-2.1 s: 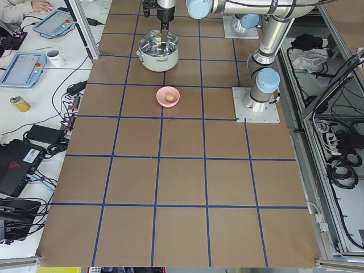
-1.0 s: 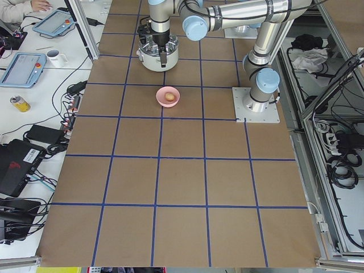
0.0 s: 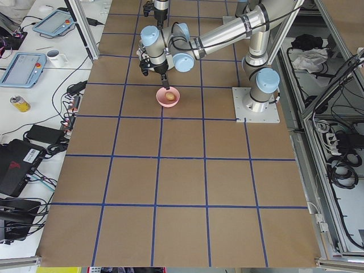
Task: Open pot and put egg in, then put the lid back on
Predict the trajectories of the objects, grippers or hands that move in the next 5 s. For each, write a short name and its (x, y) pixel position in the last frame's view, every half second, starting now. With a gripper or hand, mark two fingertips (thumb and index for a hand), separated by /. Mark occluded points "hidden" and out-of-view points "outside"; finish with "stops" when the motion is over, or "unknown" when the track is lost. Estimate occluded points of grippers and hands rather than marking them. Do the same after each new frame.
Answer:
brown egg: (169, 96) (170, 96) (170, 97) (170, 97) (170, 98) (170, 98) (170, 98) (169, 97) (167, 87) (162, 68) (158, 49)
glass pot lid: (159, 43) (159, 42) (159, 41) (159, 21) (158, 14) (158, 6) (158, 1) (158, 1) (159, 1) hidden hidden
robot's left gripper: (168, 89)/(166, 78) (166, 96)/(164, 85) (170, 99)/(168, 90) (171, 100)/(169, 91) (172, 102)/(170, 93) (173, 103)/(172, 94) (172, 102)/(170, 96) (171, 102)/(170, 96) (166, 96)/(165, 90) (163, 79)/(162, 73) (157, 52)/(156, 47)
robot's right gripper: (161, 42)/(161, 34) (161, 42)/(161, 36) (161, 37)/(161, 33) (161, 17)/(160, 13) (159, 2)/outside outside stops

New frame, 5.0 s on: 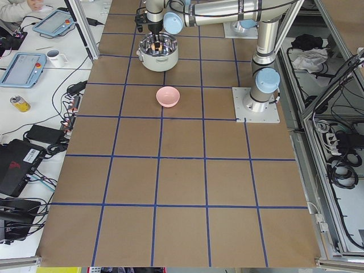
glass pot lid: hidden hidden hidden hidden hidden (159, 2) (159, 3) (160, 7) (160, 11) (160, 21) (159, 32)
person's hand: (40, 1)/(44, 2) (43, 2)/(48, 5) (47, 4)/(53, 7) outside outside outside outside outside outside outside outside
robot's left gripper: (157, 51)/(156, 45) (154, 43)/(152, 37) (155, 46)/(154, 40) (155, 48)/(154, 43) (157, 53)/(156, 48) (158, 55)/(157, 50) (158, 54)/(155, 44) (157, 46)/(156, 35) (162, 47)/(161, 36) (170, 43)/(170, 32) (170, 44)/(169, 33)
robot's right gripper: outside outside outside outside outside outside outside outside (162, 4)/(161, 0) (162, 22)/(162, 18) (161, 36)/(161, 32)

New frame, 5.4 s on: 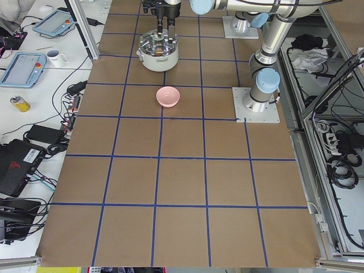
brown egg: (158, 51) (158, 51) (158, 51) (158, 51) (158, 51) (158, 51) (155, 50) (153, 48) stops
robot's right gripper: (161, 38)/(160, 34) (161, 40)/(160, 35) (160, 40)/(160, 36) (160, 40)/(160, 35) (160, 40)/(160, 35) (159, 41)/(159, 36) (159, 40)/(159, 36) (164, 32)/(163, 24) (165, 10)/(165, 2) outside outside

